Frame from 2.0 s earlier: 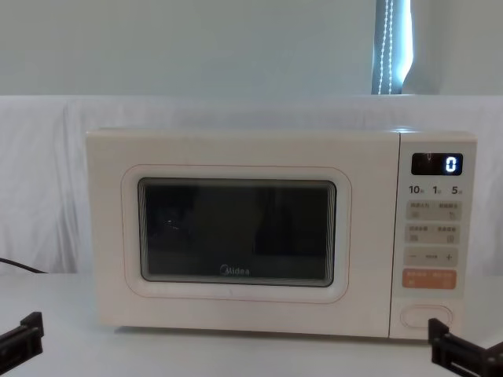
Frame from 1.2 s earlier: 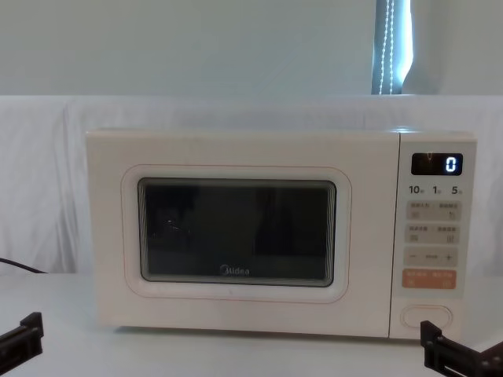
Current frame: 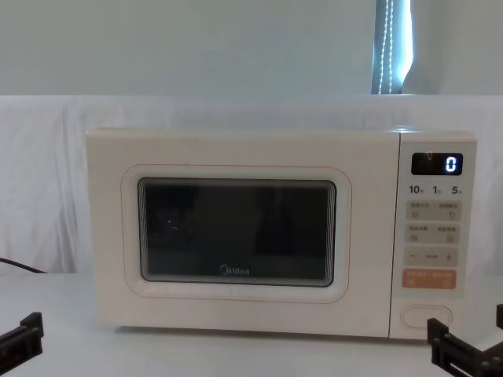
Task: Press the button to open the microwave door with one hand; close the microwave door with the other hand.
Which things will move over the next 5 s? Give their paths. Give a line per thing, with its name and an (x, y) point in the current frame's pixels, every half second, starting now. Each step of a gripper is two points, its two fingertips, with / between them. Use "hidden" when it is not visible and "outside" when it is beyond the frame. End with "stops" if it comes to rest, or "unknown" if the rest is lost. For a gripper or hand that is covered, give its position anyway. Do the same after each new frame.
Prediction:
right gripper: (433, 329)/(501, 316) (453, 326)/(487, 320) (470, 326)/(478, 324) (472, 315)/(480, 314) (474, 303)/(482, 301) (461, 305)/(469, 303) (442, 308)/(450, 307) (426, 316)/(434, 314) (416, 320)/(424, 319) (417, 324)/(425, 323) (424, 323)/(431, 322)

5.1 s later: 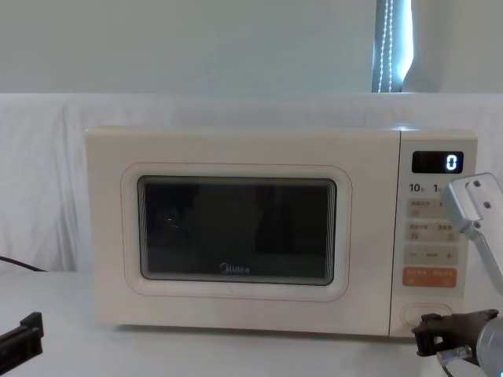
cream microwave door: (242, 232) (242, 232) (242, 232) (242, 232) (242, 232) (241, 236) (239, 251) (179, 267) (112, 270) stops
right gripper: (425, 323)/(432, 321) (420, 317)/(428, 316) (423, 318)/(431, 316) (423, 317)/(431, 315) (419, 316)/(427, 314) (417, 315)/(425, 313) (417, 315)/(424, 313) (419, 316)/(426, 314) (424, 316)/(431, 314) (417, 309)/(427, 309) (455, 312)/(474, 309)

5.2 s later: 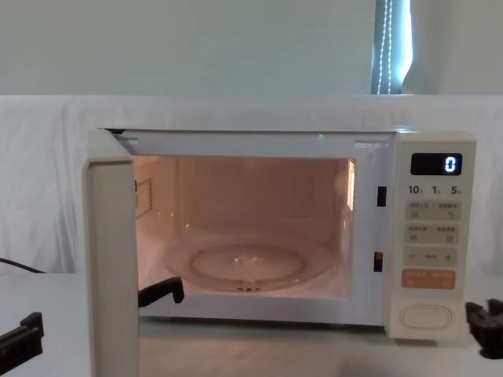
left gripper: (36, 323)/(0, 321) (36, 323)/(0, 321) (36, 323)/(0, 321) (36, 323)/(0, 321) (36, 323)/(0, 321) (36, 323)/(0, 321) (32, 322)/(0, 321) (22, 322)/(0, 321) outside outside outside
right gripper: (470, 313)/(494, 309) (483, 318)/(501, 313) (486, 325)/(501, 320) stops

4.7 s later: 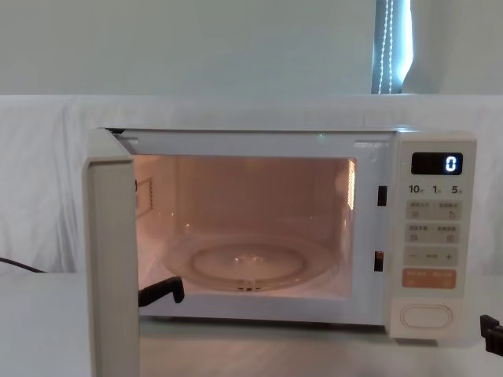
cream microwave door: (112, 270) (112, 270) (112, 270) (112, 270) (127, 269) (163, 266) (199, 263) (225, 258) (237, 250) (242, 243) (243, 239)
left gripper: outside outside outside (30, 236)/(22, 236) (75, 194)/(68, 194) (121, 184)/(115, 184) (167, 175)/(161, 175) (205, 168)/(200, 168) (231, 167)/(225, 167) (245, 162)/(239, 162) (249, 163)/(243, 163)

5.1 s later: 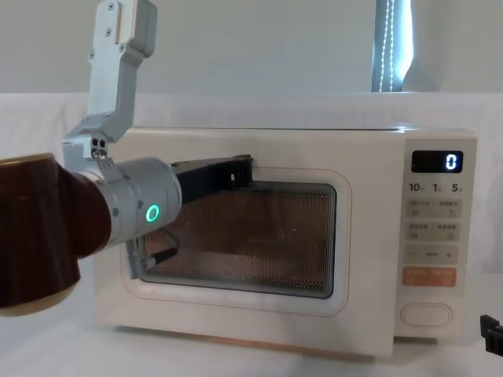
left gripper: (249, 164)/(244, 164) (257, 159)/(252, 159) (261, 157)/(256, 157) (259, 158)/(254, 158) (256, 156)/(246, 156) (253, 152)/(236, 153) (241, 157)/(199, 158) (182, 212)/(115, 207) (123, 262)/(51, 262) (94, 302)/(20, 303) (83, 317)/(9, 319)

